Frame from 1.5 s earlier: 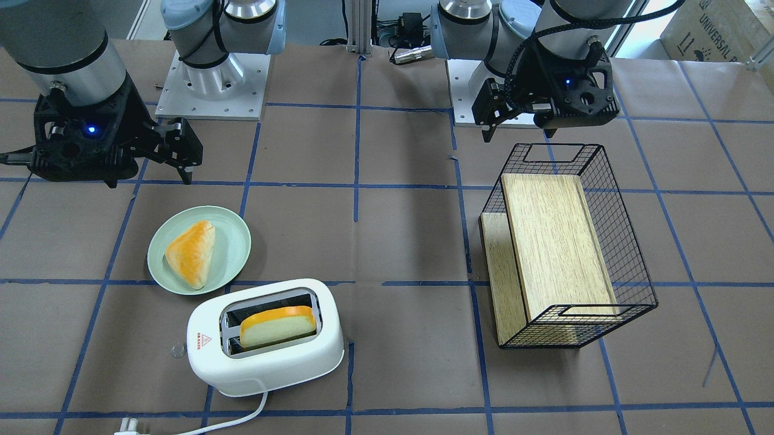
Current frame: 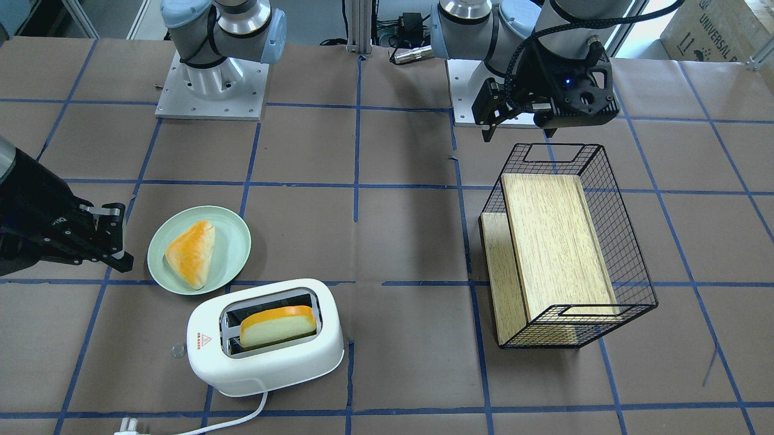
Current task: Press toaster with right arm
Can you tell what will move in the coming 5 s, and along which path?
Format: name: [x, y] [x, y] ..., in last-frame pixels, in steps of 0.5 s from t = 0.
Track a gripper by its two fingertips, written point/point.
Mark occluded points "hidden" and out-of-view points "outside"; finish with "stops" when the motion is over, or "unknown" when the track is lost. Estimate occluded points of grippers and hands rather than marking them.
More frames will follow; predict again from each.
left gripper: [128, 267]/[122, 269] [142, 296]/[137, 301] [156, 325]/[153, 332] [167, 341]/[165, 348] [174, 343]/[173, 349] [179, 345]/[178, 351] [183, 348]/[182, 354] [186, 352]/[185, 358] [183, 335]/[161, 342] [177, 311]/[126, 318] [174, 282]/[99, 290]

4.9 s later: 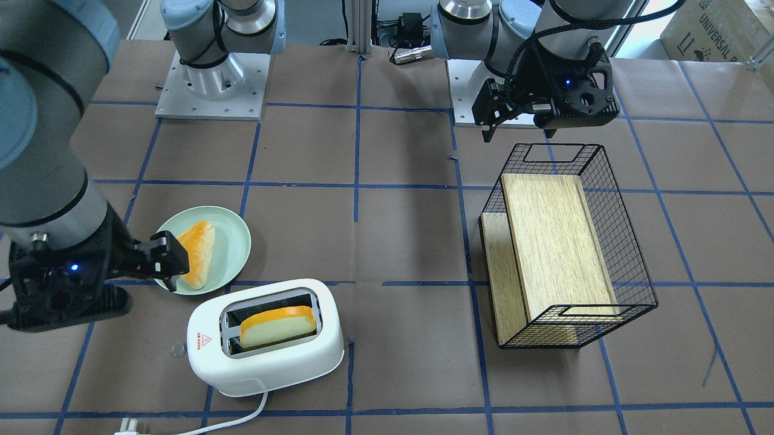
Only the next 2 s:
left gripper: [172, 290]/[97, 298] [185, 246]/[111, 253] [199, 201]/[125, 207] [202, 178]/[128, 183] [194, 180]/[120, 184]

